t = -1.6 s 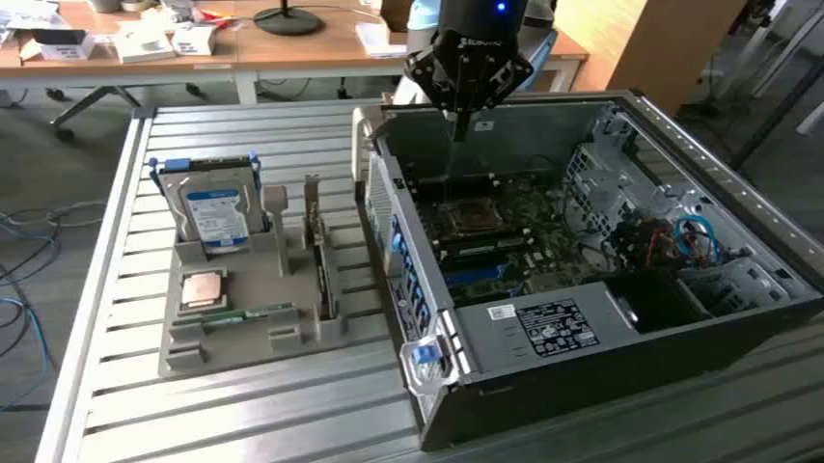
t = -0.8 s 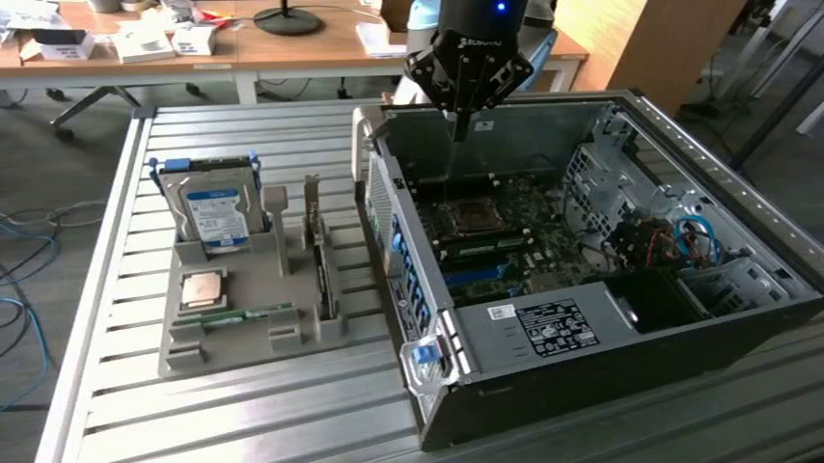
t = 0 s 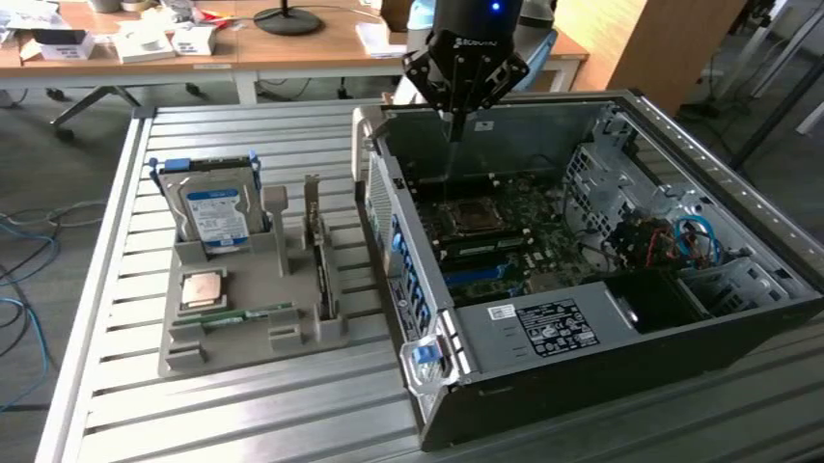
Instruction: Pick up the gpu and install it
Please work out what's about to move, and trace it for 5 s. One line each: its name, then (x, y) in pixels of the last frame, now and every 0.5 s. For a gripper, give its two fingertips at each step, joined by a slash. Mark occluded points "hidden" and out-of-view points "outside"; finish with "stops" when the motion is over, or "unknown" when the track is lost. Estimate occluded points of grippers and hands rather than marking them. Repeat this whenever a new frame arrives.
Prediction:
gripper: (452, 136)/(452, 136) (445, 137)/(445, 137) (440, 137)/(439, 137) (433, 138)/(432, 138) (425, 138)/(424, 138) (416, 139)/(416, 139) (407, 139)/(407, 139) (396, 139)/(396, 139) (384, 139)/(384, 139) (372, 139)/(372, 139) (360, 139)/(359, 139)

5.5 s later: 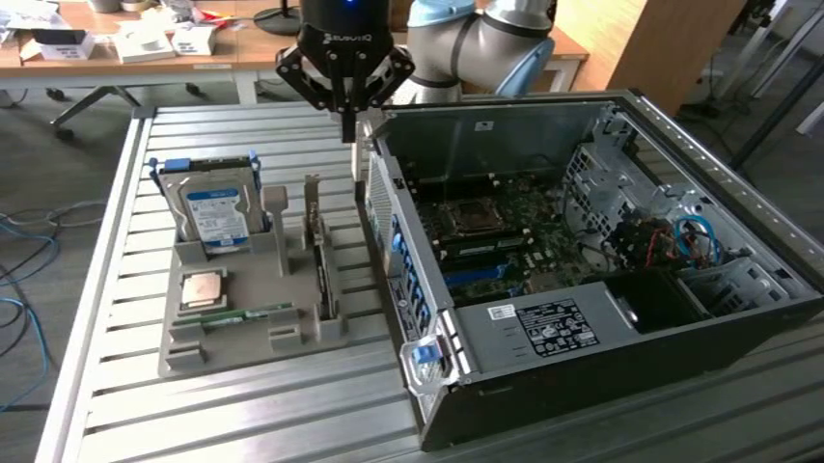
gripper: (348, 139)/(347, 139) (336, 140)/(336, 140) (327, 140)/(326, 140) (324, 141)/(323, 141) (320, 141)/(319, 141) (313, 142)/(312, 142) (313, 142)/(312, 142) (313, 145)/(313, 145) (315, 151)/(314, 151) (316, 157)/(315, 157) (316, 160)/(316, 160)

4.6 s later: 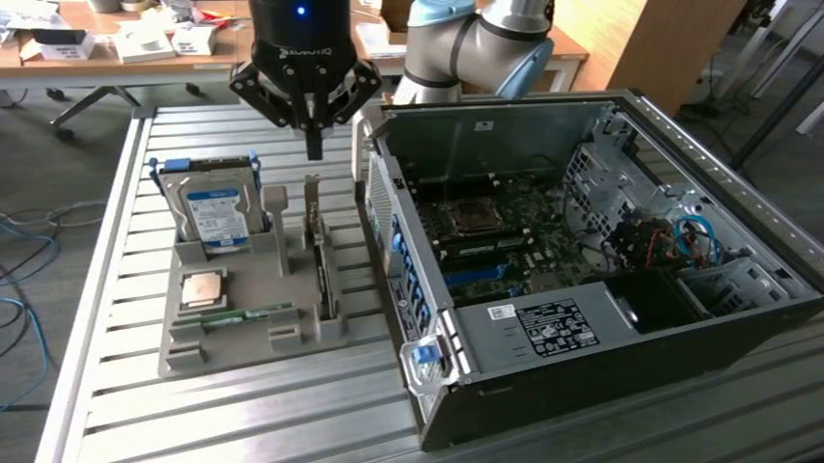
gripper: (316, 158)/(315, 158) (316, 161)/(316, 161) (316, 163)/(315, 163) (315, 166)/(314, 166) (315, 169)/(314, 169) (315, 169)/(314, 169) (315, 169)/(314, 169) (315, 169)/(314, 169) (325, 169)/(305, 170) (334, 167)/(295, 170) (334, 168)/(295, 170)

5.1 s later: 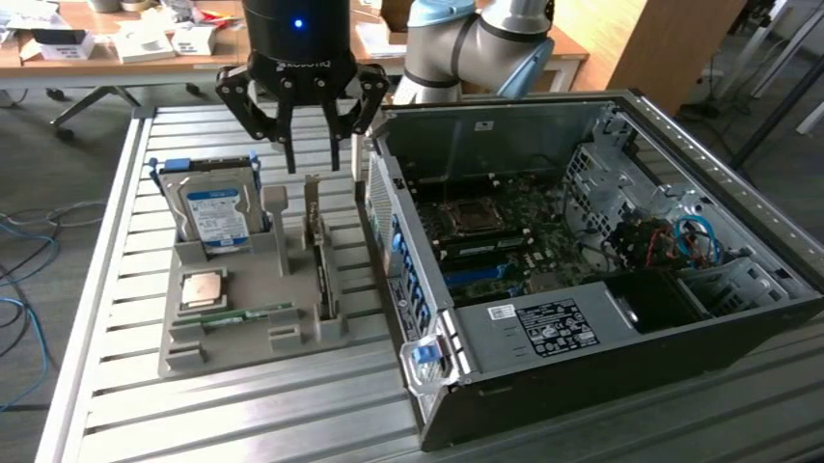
gripper: (334, 168)/(295, 171) (334, 173)/(296, 176) (335, 180)/(297, 183) (335, 187)/(298, 190) (335, 193)/(299, 196) (335, 199)/(299, 202) (336, 204)/(300, 207) (336, 206)/(300, 209) (336, 208)/(301, 211) stops

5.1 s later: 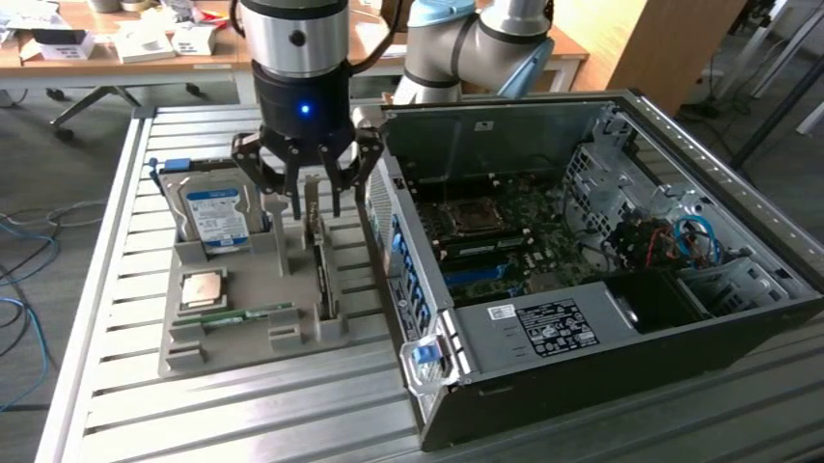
gripper: (336, 214)/(301, 217) (336, 216)/(302, 219) (336, 219)/(302, 222) (337, 221)/(302, 224) (337, 224)/(303, 227) (337, 226)/(303, 230) (337, 229)/(304, 232) (337, 232)/(304, 235) (337, 234)/(304, 238) stops

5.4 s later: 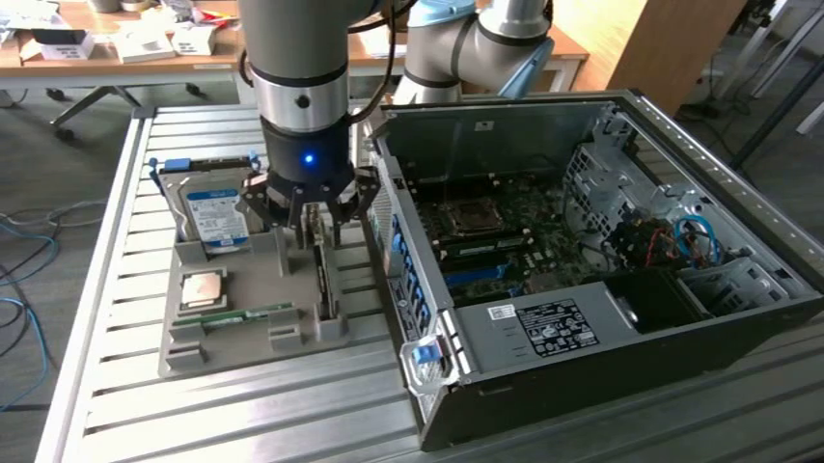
gripper: (338, 242)/(305, 245) (338, 245)/(306, 248) (338, 248)/(306, 251) (338, 250)/(306, 253) (338, 252)/(307, 255) (338, 254)/(307, 258) (338, 257)/(307, 260) stops

